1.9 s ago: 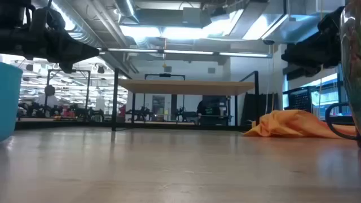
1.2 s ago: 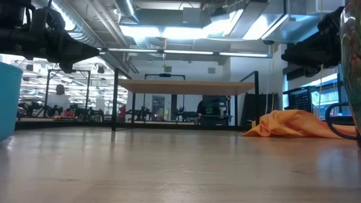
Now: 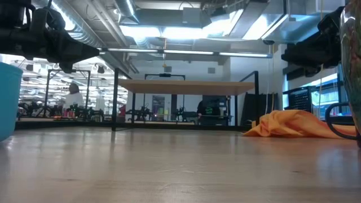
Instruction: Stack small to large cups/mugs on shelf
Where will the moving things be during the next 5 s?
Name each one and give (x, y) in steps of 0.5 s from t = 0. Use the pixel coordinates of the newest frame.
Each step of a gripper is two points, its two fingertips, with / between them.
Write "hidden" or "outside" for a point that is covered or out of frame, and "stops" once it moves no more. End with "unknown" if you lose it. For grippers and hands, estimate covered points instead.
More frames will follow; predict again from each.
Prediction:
robot's left gripper: (99, 53)/(99, 52) (99, 53)/(99, 52) (99, 53)/(99, 52) (99, 53)/(99, 52) (99, 51)/(99, 51) (97, 34)/(97, 33) (96, 27)/(96, 26) (86, 4)/(85, 3) (24, 14)/(23, 13) (4, 37)/outside outside

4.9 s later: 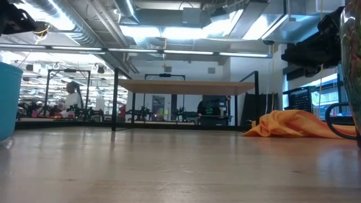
light blue cup: (8, 101) (8, 101) (8, 101) (15, 103) (72, 55) (134, 41) (151, 56) (151, 62) (150, 68) stops
robot's left gripper: outside (6, 68)/outside (5, 84)/outside (17, 91)/(16, 91) (74, 33)/(75, 33) (137, 31)/(137, 31) (142, 61)/(143, 61) (145, 61)/(146, 61) (146, 66)/(146, 66) (142, 58)/(144, 57) outside

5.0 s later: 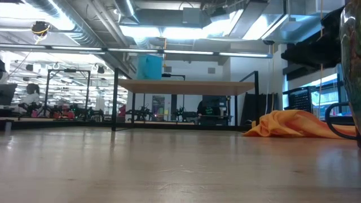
robot's right gripper: (284, 54)/(281, 56) (285, 22)/(283, 26) outside outside outside outside outside outside outside (314, 3)/(312, 12) outside

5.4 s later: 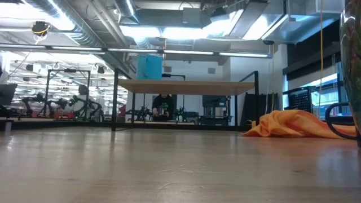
dark navy enamel mug: (354, 118) (354, 118) (354, 118) (352, 118) (351, 118) (351, 118) (345, 117) (306, 109) (251, 101) (241, 110) (235, 114)
robot's left gripper: outside outside outside outside outside outside outside outside outside (145, 6)/(146, 2) (156, 18)/(157, 15)
robot's right gripper: outside outside outside outside outside outside outside (312, 99)/(313, 100) (253, 95)/(253, 96) (230, 88)/(231, 89) (232, 99)/(234, 104)

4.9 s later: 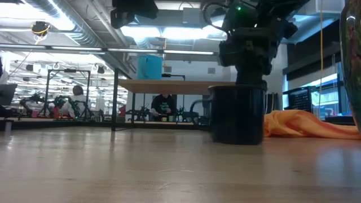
dark navy enamel mug: (235, 114) (235, 114) (240, 114) (249, 114) (249, 114) (261, 114) (255, 114) (235, 114) (232, 114) (230, 114) (228, 114)
robot's left gripper: (155, 17)/(156, 13) (165, 39)/(166, 36) (199, 81)/(200, 78) (209, 93)/(210, 91) (214, 97)/(215, 95) (221, 108)/(222, 106) (219, 110)/(221, 107) (220, 111)/(222, 108) (221, 111)/(223, 108) (205, 125)/(206, 122) (203, 80)/(204, 77)
robot's right gripper: (235, 98)/(236, 101) (218, 77)/(221, 88) (240, 69)/(241, 76) (268, 61)/(269, 63) (292, 62)/(292, 63) (306, 72)/(306, 72) (293, 92)/(293, 93) (267, 94)/(267, 95) (261, 96)/(261, 97) (271, 102)/(271, 103) (243, 80)/(247, 85)

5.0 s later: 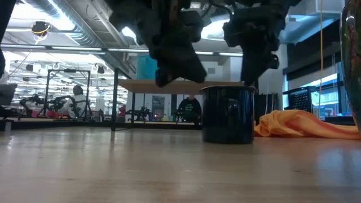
dark navy enamel mug: (228, 114) (228, 114) (228, 114) (228, 114) (229, 115) (235, 115) (229, 106) (213, 65) (201, 54) (194, 61) (188, 68)
robot's left gripper: (203, 80)/(204, 77) (188, 73)/(189, 70) (178, 52)/(178, 48) (161, 50)/(162, 46) (162, 51)/(162, 47) (162, 51)/(162, 48) (162, 52)/(163, 49) (162, 52)/(163, 49) (162, 52)/(163, 49) (161, 51)/(161, 47) (159, 54)/(160, 51)
robot's right gripper: (243, 80)/(247, 85) (235, 78)/(240, 84) (236, 79)/(240, 85) (237, 87)/(242, 92) (238, 96)/(243, 101) (236, 101)/(239, 105) (232, 97)/(232, 98) (213, 48)/(213, 49) (201, 45)/(201, 46) (192, 58)/(192, 58) (192, 62)/(193, 63)

